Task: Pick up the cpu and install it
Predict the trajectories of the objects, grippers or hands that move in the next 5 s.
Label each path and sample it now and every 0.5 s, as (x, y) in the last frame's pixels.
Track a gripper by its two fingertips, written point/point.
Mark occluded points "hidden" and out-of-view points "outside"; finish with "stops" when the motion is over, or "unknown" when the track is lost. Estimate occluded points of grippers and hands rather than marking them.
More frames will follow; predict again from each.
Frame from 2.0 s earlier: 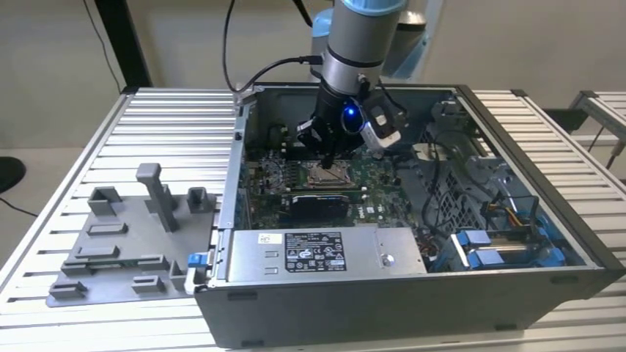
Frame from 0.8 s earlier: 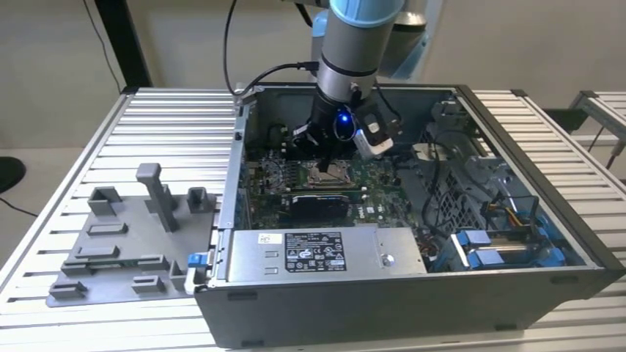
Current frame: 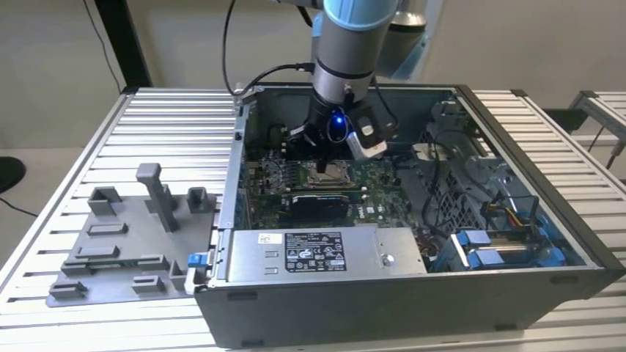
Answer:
gripper: (320, 169)/(320, 169) (318, 170)/(318, 170) (316, 170)/(316, 170) (312, 171)/(312, 171) (306, 174)/(306, 174) (306, 176)/(306, 176) (306, 178)/(306, 178) (305, 181)/(305, 181) stops

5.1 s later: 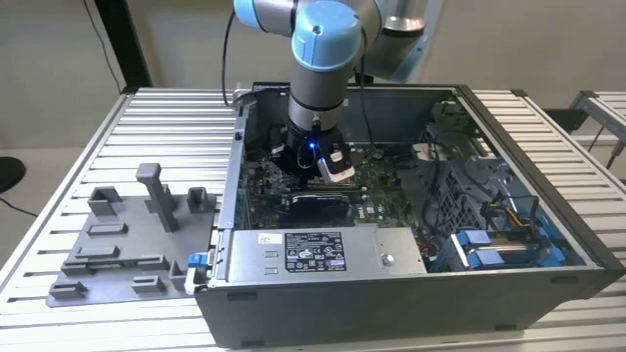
gripper: (302, 184)/(302, 184) (302, 186)/(302, 186) (302, 180)/(302, 180) (303, 171)/(303, 171) (303, 165)/(303, 165) (303, 163)/(303, 163) (304, 162)/(304, 162) (304, 166)/(304, 166) (305, 161)/(305, 161) (305, 151)/(305, 151) (306, 140)/(306, 140)

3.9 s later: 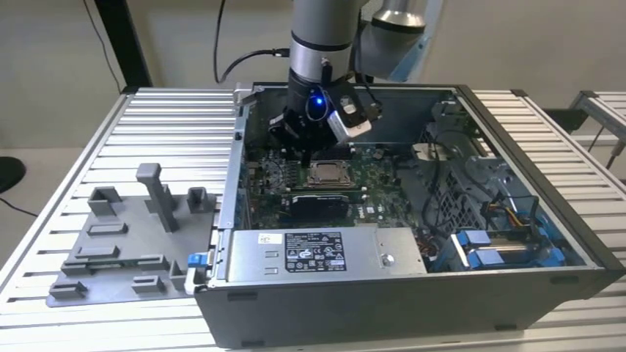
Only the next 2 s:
gripper: (304, 163)/(304, 163) (305, 153)/(305, 153) (306, 142)/(306, 142) (307, 135)/(307, 135) (307, 135)/(307, 135)

